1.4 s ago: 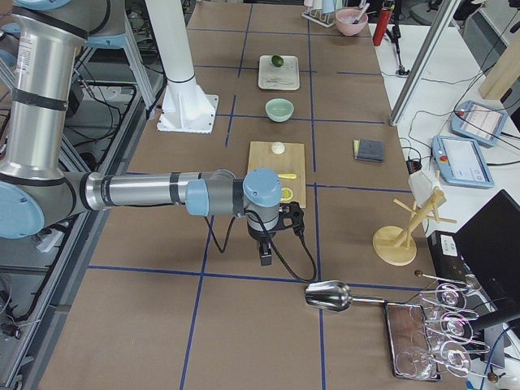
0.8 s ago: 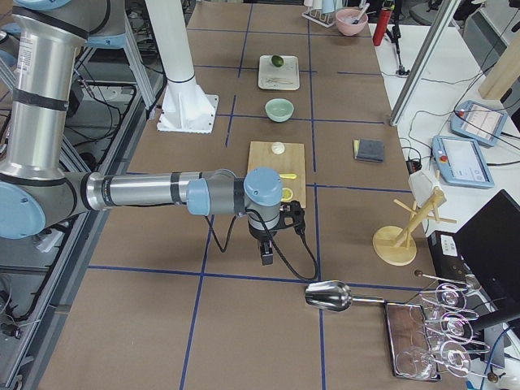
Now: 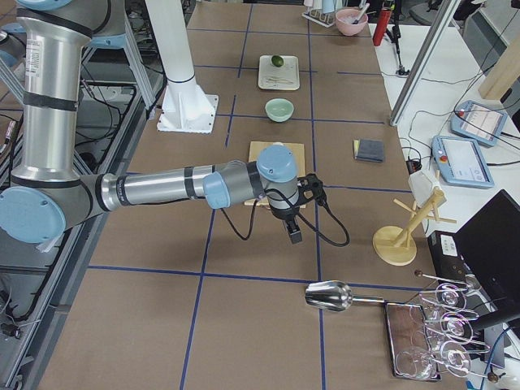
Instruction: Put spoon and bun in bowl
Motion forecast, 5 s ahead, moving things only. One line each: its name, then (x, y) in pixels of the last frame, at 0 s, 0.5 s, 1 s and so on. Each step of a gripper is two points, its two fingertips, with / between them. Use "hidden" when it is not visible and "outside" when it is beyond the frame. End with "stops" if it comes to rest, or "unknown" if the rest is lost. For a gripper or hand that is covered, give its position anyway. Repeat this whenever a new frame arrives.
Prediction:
robot's left gripper: outside (313, 3)/(304, 9) (306, 30)/(297, 35) (294, 57)/(289, 64) (285, 71)/(281, 80) (283, 76)/(280, 85) (280, 79)/(277, 87) (280, 82)/(278, 87) (280, 83)/(279, 85) (280, 82)/(279, 84) (285, 86)/(286, 87)
robot's right gripper: (285, 213)/(295, 238) (295, 205)/(305, 231) (297, 203)/(307, 229) (296, 206)/(305, 232) stops

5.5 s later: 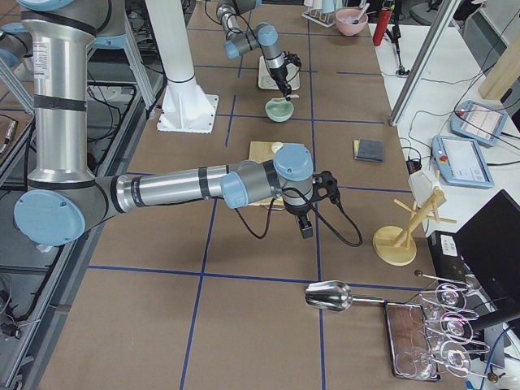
white round bun: (278, 148) (278, 148) (278, 148) hidden hidden hidden (278, 148) (278, 148) (278, 148) (279, 149) (280, 129)
robot's left gripper: (285, 101)/(287, 102) (282, 99)/(286, 105) (285, 75)/(283, 84) (309, 34)/(301, 45) outside/(303, 7) outside outside stops
robot's right gripper: (296, 207)/(305, 233) (296, 208)/(305, 233) (297, 203)/(306, 228) (296, 194)/(307, 218) (299, 175)/(311, 197) (300, 144)/(310, 164) (292, 131)/(299, 147) (281, 135)/(288, 148) (278, 142)/(283, 152) (279, 147)/(280, 150) (281, 131)/(282, 133)

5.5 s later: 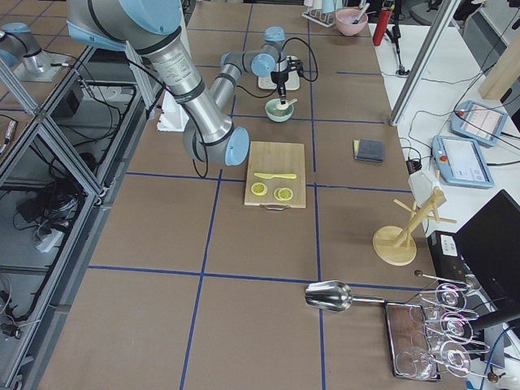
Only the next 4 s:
robot's right gripper: (283, 104)/(284, 104) (279, 100)/(281, 108) (298, 97)/(303, 110) (318, 130)/(329, 145) (322, 178)/(337, 198) (294, 226)/(304, 252) (274, 245)/(281, 273) (272, 246)/(279, 274) (268, 249)/(274, 278)

